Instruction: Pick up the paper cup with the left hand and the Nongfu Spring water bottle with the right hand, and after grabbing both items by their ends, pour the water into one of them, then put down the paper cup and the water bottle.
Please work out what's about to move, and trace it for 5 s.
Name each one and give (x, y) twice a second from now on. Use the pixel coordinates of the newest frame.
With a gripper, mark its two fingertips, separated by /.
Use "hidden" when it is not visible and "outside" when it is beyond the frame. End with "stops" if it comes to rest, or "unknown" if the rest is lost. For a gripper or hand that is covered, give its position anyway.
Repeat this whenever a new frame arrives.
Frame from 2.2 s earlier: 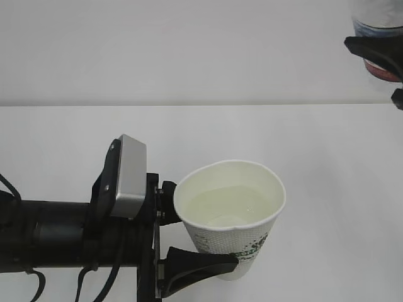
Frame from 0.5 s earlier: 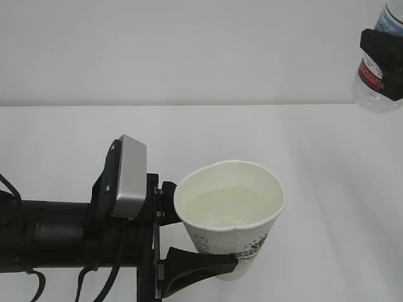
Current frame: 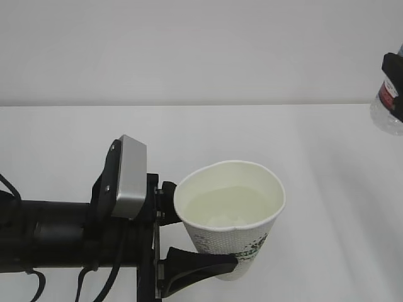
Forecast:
white paper cup: (230, 214) (230, 214) (230, 214) (221, 188) (211, 170) (180, 146) (144, 122) (109, 105) (77, 96) (48, 91) (35, 89)
clear water bottle with red label: (401, 70) (401, 81) (394, 92) (393, 91) (393, 90) (392, 91) stops
robot's left gripper: (221, 212)/(231, 253) (221, 212)/(231, 253) (221, 213)/(231, 253) (214, 191)/(228, 224) (202, 176)/(219, 202) (172, 151)/(191, 170) (139, 135)/(159, 149) (103, 119)/(126, 128) (74, 112)/(98, 118) (44, 108)/(70, 110) (19, 106)/(46, 106)
robot's right gripper: (396, 63)/outside (391, 78)/outside (377, 95)/outside (377, 92)/outside (377, 92)/outside (377, 92)/outside (373, 99)/(402, 94) (373, 95)/(402, 89) stops

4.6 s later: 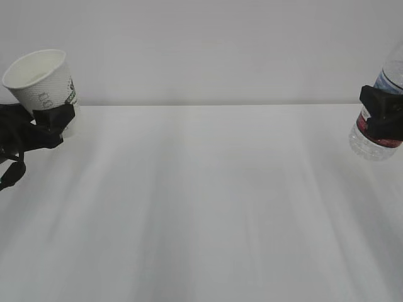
white paper cup: (43, 90) (33, 89) (24, 88) (24, 89) (31, 96) (37, 105) (41, 112) (44, 119) stops
robot's left gripper: (39, 107)/(65, 110) (18, 105)/(45, 106) (13, 106)/(41, 106) (16, 105)/(43, 106) (26, 112)/(52, 112) (31, 123)/(56, 121) (35, 136)/(58, 134) (33, 136)/(60, 134) (29, 133)/(61, 132) (19, 144)/(53, 142) (4, 135)/(38, 134)

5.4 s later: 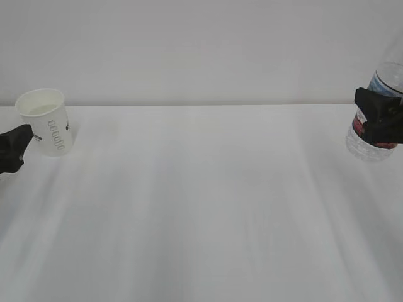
clear water bottle with red label: (385, 93) (382, 95) (376, 98) (370, 99) (361, 96) (351, 112) (347, 113) (348, 112) (346, 119) (344, 121) (342, 122)
robot's left gripper: outside/(21, 130) outside/(2, 103) outside/(9, 106) outside/(11, 106) outside/(15, 108) stops
robot's right gripper: (367, 97)/(396, 90) (363, 99)/(392, 91) (363, 100)/(392, 93) (349, 112)/(375, 107) (339, 108)/(364, 103) (330, 124)/(354, 119) (328, 124)/(351, 120) (329, 123)/(352, 118) (328, 130)/(351, 125) (319, 125)/(353, 119) (322, 138)/(356, 133)

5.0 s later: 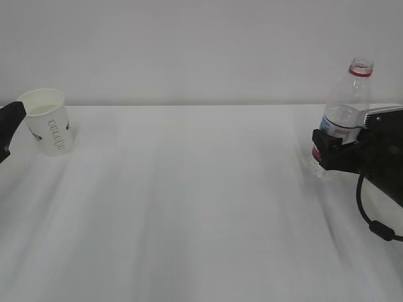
robot's left gripper: outside/(15, 108) outside/(8, 103) outside outside outside stops
robot's right gripper: (323, 139)/(357, 134) (340, 126)/(377, 121) (360, 116)/(400, 112) (391, 77)/outside outside outside outside outside stops

